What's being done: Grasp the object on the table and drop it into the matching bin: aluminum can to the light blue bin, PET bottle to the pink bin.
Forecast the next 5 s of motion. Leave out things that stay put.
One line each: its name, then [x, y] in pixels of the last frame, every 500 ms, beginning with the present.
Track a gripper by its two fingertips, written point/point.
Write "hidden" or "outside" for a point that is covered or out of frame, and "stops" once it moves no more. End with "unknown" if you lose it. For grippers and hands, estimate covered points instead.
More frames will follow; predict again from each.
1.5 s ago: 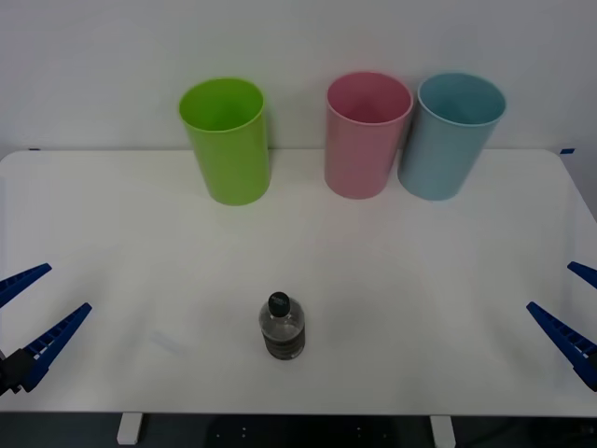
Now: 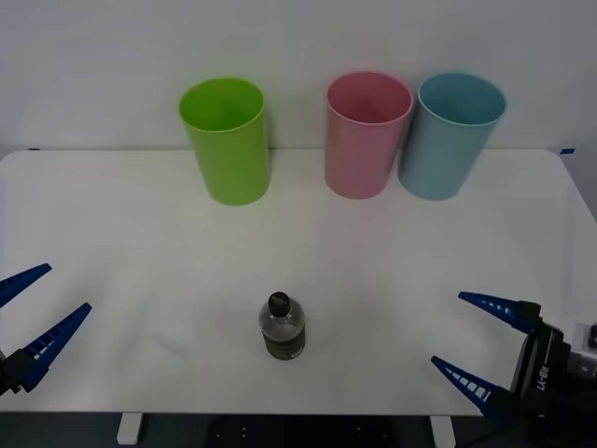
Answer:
PET bottle with black cap: [282, 328] [282, 328] [282, 328] [282, 328] [282, 328] [282, 327] [286, 323] [291, 318] [316, 296] [358, 256] [405, 205]
robot's right gripper: [439, 356]/[464, 298] [390, 363]/[413, 303] [344, 360]/[370, 304] [305, 359]/[332, 305] [274, 352]/[300, 299] [261, 348]/[288, 296] [270, 333]/[283, 308] [275, 322]/[281, 312] [297, 301]/[303, 292] [341, 260]/[347, 253] [385, 210]/[392, 204]

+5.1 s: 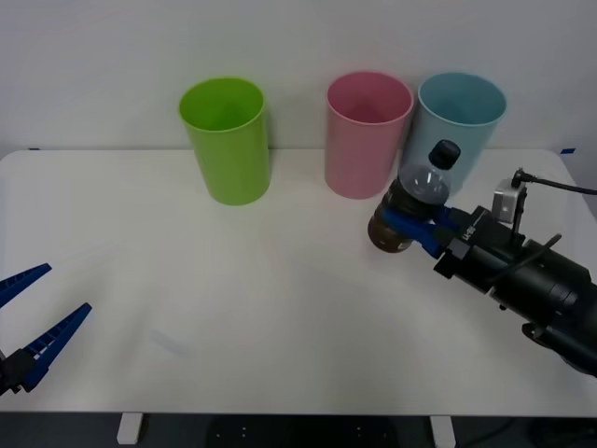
PET bottle with black cap: [411, 199] [418, 149] [424, 100] [428, 52] [402, 35] [386, 35] hidden hidden hidden hidden hidden
robot's right gripper: [390, 203]/[396, 198] [415, 162]/[422, 157] [418, 100]/[425, 96] [405, 54]/[413, 50] [383, 34]/[391, 30] [367, 41]/[376, 37] [353, 48]/[382, 34] [349, 60]/[391, 37] [373, 81]/[414, 54] [418, 127]/[457, 97] [465, 194]/[500, 158]

